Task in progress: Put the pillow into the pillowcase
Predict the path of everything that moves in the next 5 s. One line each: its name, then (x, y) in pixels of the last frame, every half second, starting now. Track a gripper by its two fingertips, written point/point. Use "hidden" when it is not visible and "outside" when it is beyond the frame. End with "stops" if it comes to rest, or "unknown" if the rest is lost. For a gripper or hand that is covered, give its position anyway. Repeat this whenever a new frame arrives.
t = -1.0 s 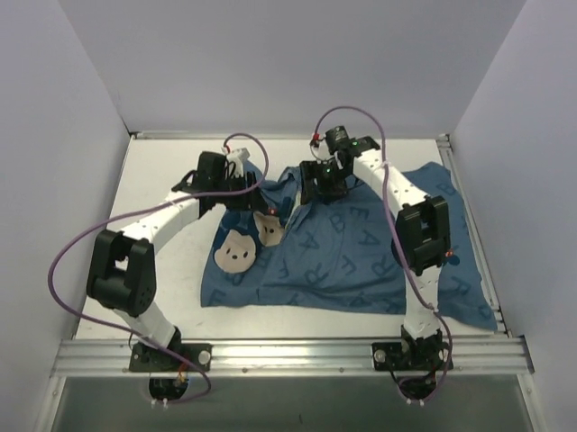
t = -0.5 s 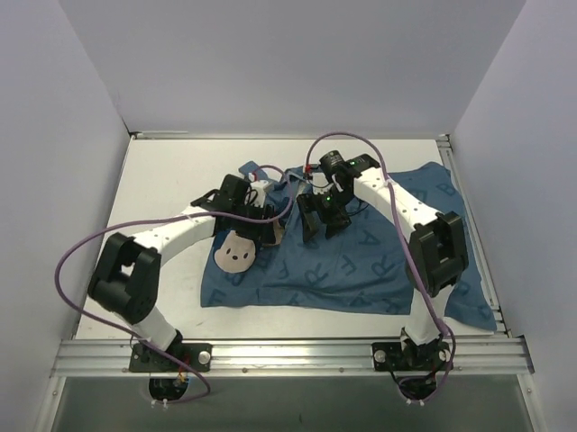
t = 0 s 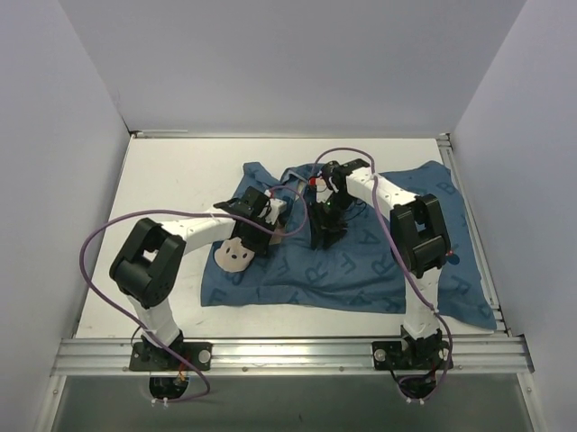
blue cartoon-print pillowcase: (352, 246) (346, 227) (341, 212) (341, 212) (336, 201) (327, 175) (318, 163) (320, 156) (316, 198) (307, 220) (298, 217)
robot's left gripper: (267, 255)/(267, 255) (260, 223)/(271, 232) (219, 232)/(231, 251) (222, 207)/(229, 226) (223, 224)/(223, 224) (210, 141)/(210, 141) (194, 108)/(194, 108) (195, 108)/(195, 108) (171, 151)/(171, 151) (201, 149)/(201, 149) (154, 125)/(183, 129)
robot's right gripper: (313, 249)/(323, 249) (294, 222)/(312, 223) (356, 250)/(381, 238) (408, 315)/(437, 298) (427, 273)/(430, 272) (467, 171)/(472, 171) (464, 153)/(469, 151) (457, 140)/(461, 139) (483, 215)/(488, 213) (433, 173)/(440, 171) (443, 179)/(481, 173)

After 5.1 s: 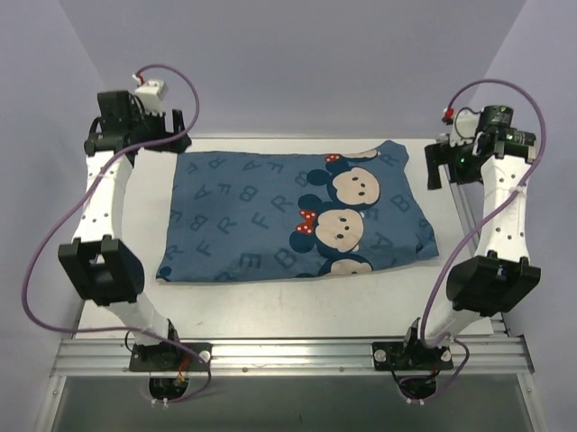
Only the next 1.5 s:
robot's left gripper: (163, 137)/(191, 142) (223, 232)/(242, 236) (209, 194)/(229, 195) (179, 182)/(205, 186)
robot's right gripper: (428, 187)/(465, 180) (375, 241)/(400, 238) (370, 210)/(394, 212) (412, 198)/(443, 201)

